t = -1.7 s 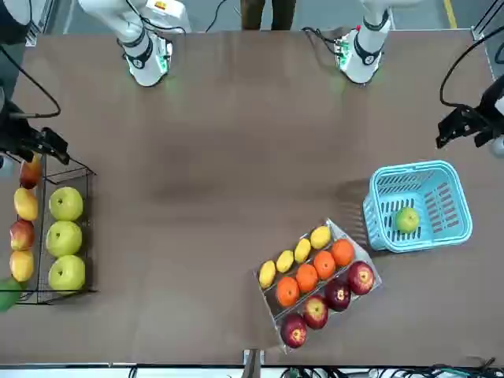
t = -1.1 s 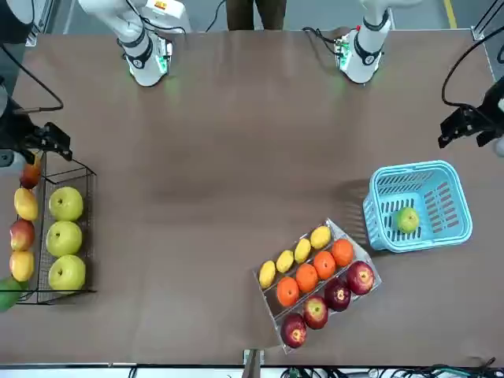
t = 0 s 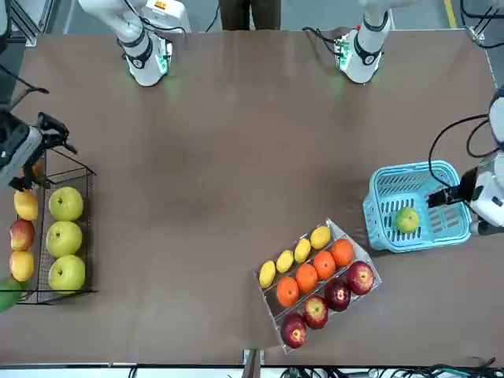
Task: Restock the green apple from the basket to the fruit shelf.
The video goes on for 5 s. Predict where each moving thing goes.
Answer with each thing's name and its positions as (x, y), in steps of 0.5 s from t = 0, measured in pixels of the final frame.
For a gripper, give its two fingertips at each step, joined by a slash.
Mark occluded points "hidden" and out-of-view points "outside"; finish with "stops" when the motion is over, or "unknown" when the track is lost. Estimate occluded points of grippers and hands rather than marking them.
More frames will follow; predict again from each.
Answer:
left gripper: (76, 153)/(50, 187) (95, 165)/(77, 202) (115, 176)/(105, 217) (128, 180)/(125, 222) (134, 172)/(133, 213) (139, 166)/(141, 206) (144, 164)/(146, 204) (148, 161)/(151, 200) (154, 159)/(157, 199) (160, 161)/(163, 200) (163, 162)/(165, 200)
right gripper: (428, 206)/(449, 202) (421, 209)/(439, 206) (413, 213)/(429, 210) (407, 216)/(421, 213) (403, 220)/(418, 215) (400, 223)/(415, 216) (398, 225)/(414, 218) stops

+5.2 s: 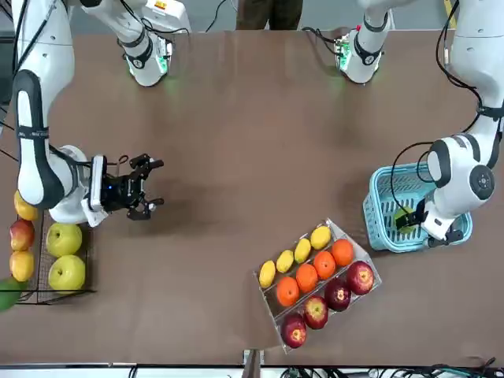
green apple: (406, 220) (405, 220) (405, 220) (408, 222) (428, 213) (422, 203) (376, 207) (298, 196) (253, 177) (230, 171) (211, 168)
left gripper: (163, 163)/(164, 202) (169, 162)/(169, 201) (175, 162)/(173, 201) (175, 162)/(173, 201) (175, 162)/(173, 201) (174, 160)/(173, 199) (174, 160)/(173, 198) (174, 160)/(173, 198) (177, 159)/(177, 198) (183, 157)/(186, 194) (191, 154)/(196, 190)
right gripper: (396, 224)/(411, 217) (395, 223)/(409, 217) (396, 223)/(409, 217) (399, 226)/(412, 220) (419, 217)/(432, 209) (417, 210)/(427, 202) (376, 215)/(383, 204) (296, 204)/(303, 193) (248, 184)/(257, 173) (225, 176)/(234, 167) (205, 172)/(214, 163)

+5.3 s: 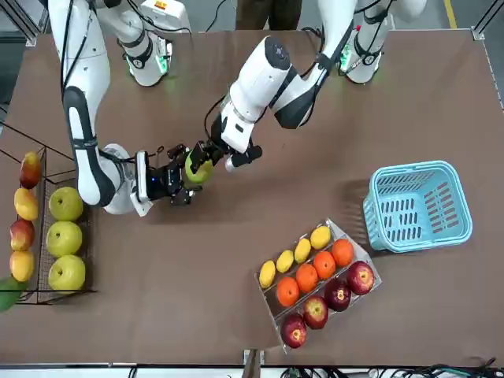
green apple: (199, 166) (198, 167) (198, 162) (198, 156) (178, 165) (155, 173) (144, 187) (136, 201) (125, 210) (112, 219) (103, 228)
left gripper: (195, 152)/(202, 187) (195, 152)/(202, 186) (199, 147)/(205, 180) (198, 142)/(206, 174) (178, 150)/(186, 184) (155, 156)/(164, 193) (145, 168)/(151, 207) (138, 181)/(140, 222) (129, 189)/(127, 230) (118, 198)/(112, 240) (111, 206)/(100, 247)
right gripper: (193, 169)/(202, 161) (192, 171)/(202, 162) (192, 167)/(202, 159) (195, 165)/(206, 154) (255, 180)/(262, 166) (337, 201)/(347, 187) (391, 184)/(413, 176) (427, 161)/(461, 160) (427, 154)/(464, 157) (428, 153)/(466, 156) (425, 150)/(464, 154)

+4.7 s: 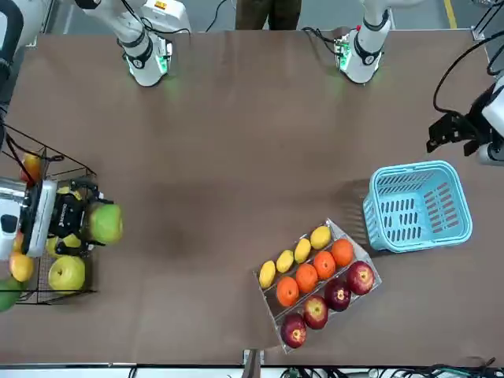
green apple: (106, 224) (101, 231) (90, 228) (77, 223) (57, 212) (34, 198) hidden hidden hidden hidden hidden
left gripper: (113, 202)/(106, 244) (109, 209)/(97, 249) (100, 207)/(86, 246) (87, 204)/(72, 242) (67, 192)/(51, 232) (48, 177)/(25, 217) outside outside outside outside outside
right gripper: (428, 152)/(466, 155) (423, 148)/(462, 153) (427, 149)/(466, 152) (429, 150)/(469, 152) (429, 150)/(468, 152) (428, 149)/(467, 152) (428, 150)/(467, 153) (428, 151)/(467, 154) (428, 153)/(468, 155) (439, 137)/(479, 138) (444, 130)/(485, 131)

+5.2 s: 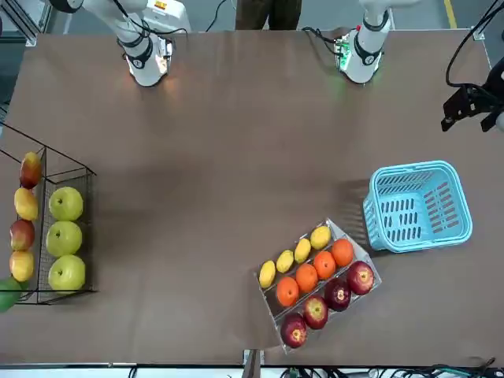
left gripper: outside outside outside outside outside outside outside outside (42, 200)/(3, 206) (55, 175)/(18, 179) (74, 142)/(39, 142)

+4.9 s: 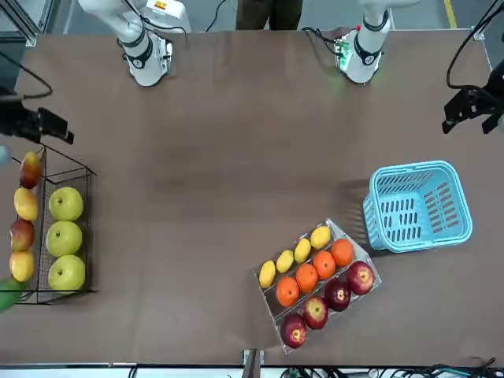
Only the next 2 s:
left gripper: (72, 143)/(38, 143) (78, 142)/(43, 142) (76, 154)/(40, 152) (63, 161)/(26, 160) (60, 163)/(22, 162)

